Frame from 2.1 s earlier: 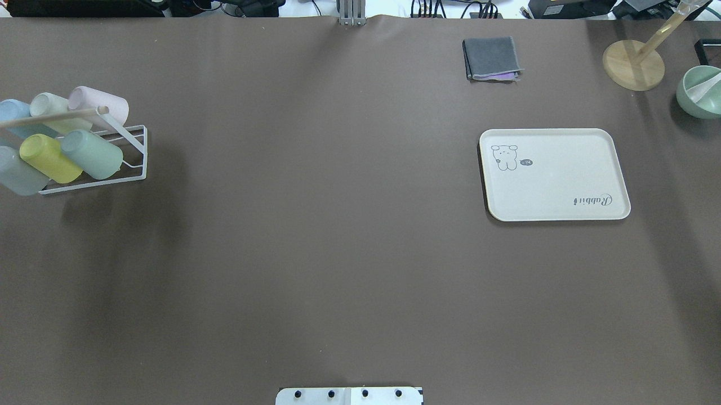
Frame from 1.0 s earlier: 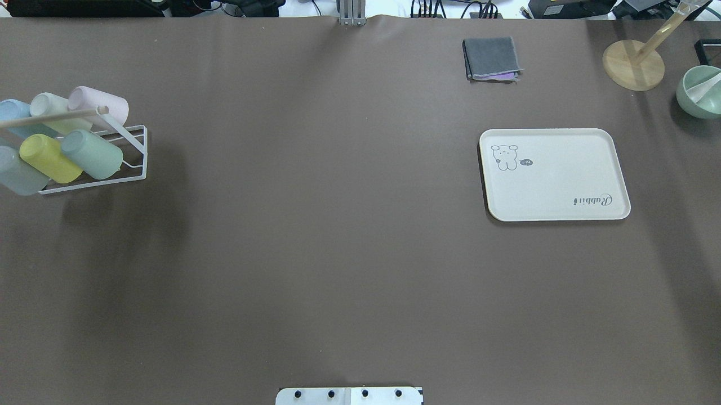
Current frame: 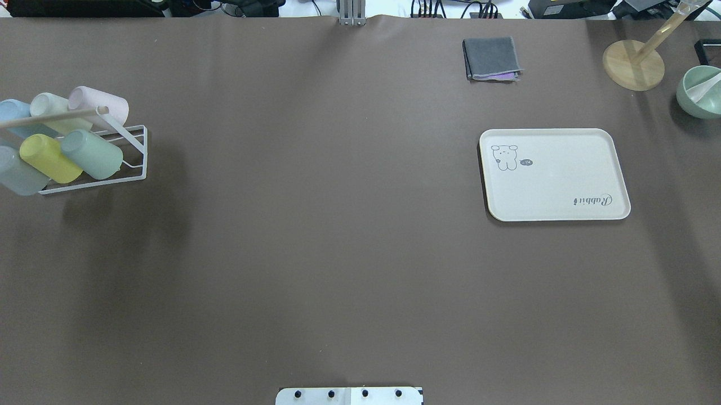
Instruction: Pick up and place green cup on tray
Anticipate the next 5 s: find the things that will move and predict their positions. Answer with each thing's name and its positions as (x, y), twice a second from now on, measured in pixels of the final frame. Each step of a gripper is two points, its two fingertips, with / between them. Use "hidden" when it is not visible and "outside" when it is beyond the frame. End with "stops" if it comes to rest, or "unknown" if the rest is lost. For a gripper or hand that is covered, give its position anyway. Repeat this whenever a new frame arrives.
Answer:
robot's left gripper: outside outside outside outside outside outside outside/(24, 167) (17, 168)/(50, 216) (62, 184)/(83, 236) (96, 189)/(103, 243) (106, 179)/(101, 228)
robot's right gripper: outside outside outside outside (686, 171)/(714, 164) (649, 172)/(677, 168) (627, 174)/(656, 173) (612, 177)/(640, 176) (611, 177)/(632, 176) stops

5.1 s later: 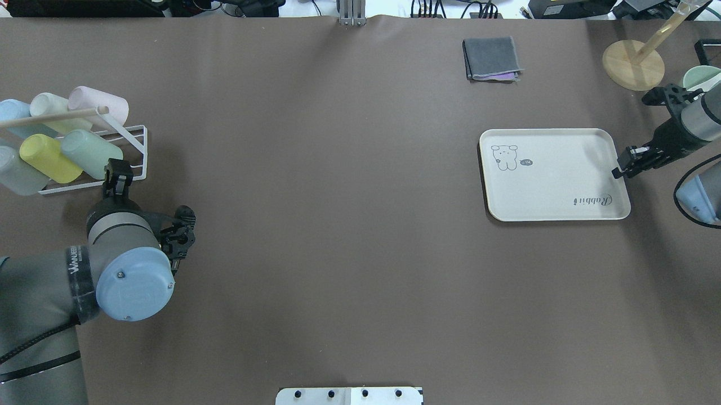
white rabbit tray: (554, 174) (554, 174) (552, 174) (547, 174) (542, 174) (503, 160) (417, 158) (348, 160) (335, 183) (338, 202) (346, 202)
robot's left gripper: (112, 171)/(101, 218) (113, 165)/(90, 203) (110, 166)/(76, 197) (119, 165)/(80, 190) (117, 168)/(77, 192) (116, 170)/(76, 193) (116, 166)/(75, 188) (115, 159)/(73, 180) (119, 156)/(76, 175) (118, 155)/(75, 173) (113, 154)/(70, 173)
robot's right gripper: (615, 177)/(628, 176) (615, 176)/(625, 175) (612, 173)/(622, 172) (615, 172)/(617, 172) (607, 164)/(608, 164) (567, 150)/(568, 150) (484, 156)/(485, 156) (422, 160)/(423, 160) (399, 182)/(400, 182) (407, 194)/(408, 194) (423, 188)/(432, 188)

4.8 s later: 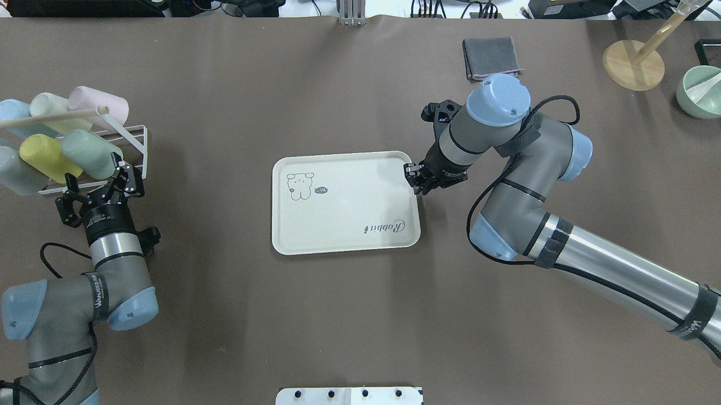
green cup: (91, 154) (91, 154) (89, 153) (87, 153) (86, 152) (86, 151) (86, 150) (87, 146) (81, 140) (70, 135) (61, 133)
robot's left gripper: (114, 154)/(71, 173) (111, 152)/(68, 171) (109, 145)/(67, 164) (107, 141)/(66, 162) (108, 140)/(68, 160) (106, 139)/(73, 156) (104, 138)/(76, 153) (106, 135)/(77, 150) (100, 129)/(70, 144) (92, 124)/(60, 139) (79, 117)/(46, 132)
robot's right gripper: (417, 192)/(421, 192) (445, 162)/(472, 163) (535, 111)/(574, 105) (646, 117)/(692, 107) outside outside outside outside outside stops

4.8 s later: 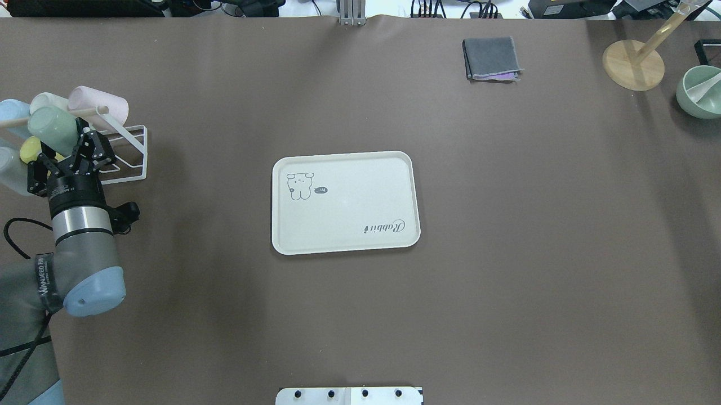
green cup: (59, 132) (67, 136) (75, 140) (88, 146) (103, 153) (140, 168) (194, 188) (259, 196) (320, 194) (354, 188) (361, 178)
robot's left gripper: (80, 120)/(48, 135) (75, 110)/(43, 124) (88, 127)/(64, 141) (93, 128)/(83, 147) (109, 130)/(109, 154) (128, 158)/(141, 186) (185, 181)/(203, 209) (249, 180)/(270, 207) (314, 187)/(334, 213) (350, 183)/(372, 209) (363, 184)/(386, 206)

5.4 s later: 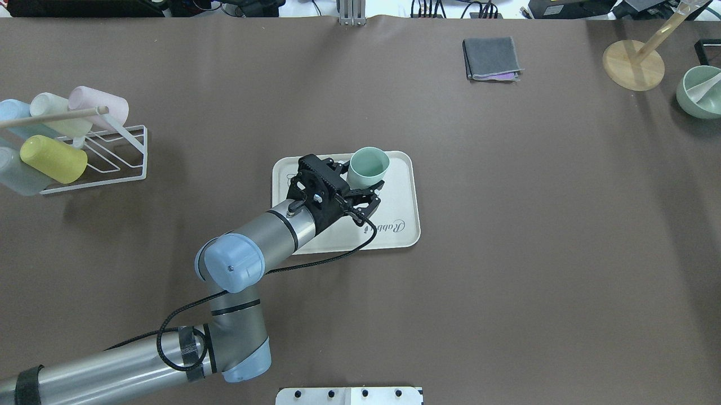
green cup: (367, 170) (361, 164) (356, 163) (348, 164) (344, 175) (341, 182) stops
robot's left gripper: (358, 165)/(381, 185) (350, 155)/(374, 174) (345, 158)/(369, 176) (338, 159)/(362, 177) (335, 161)/(363, 182) (331, 164)/(364, 189) (348, 146)/(384, 173) (348, 63)/(387, 90) (318, 43)/(357, 65) (260, 65)/(301, 85) (162, 51)/(200, 72)

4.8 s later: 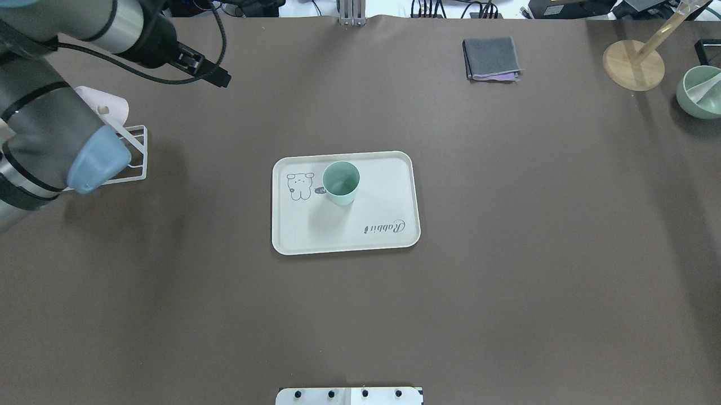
robot's left gripper: (189, 60)/(227, 81) (96, 34)/(134, 54) outside/(2, 52) outside outside outside outside outside outside outside outside

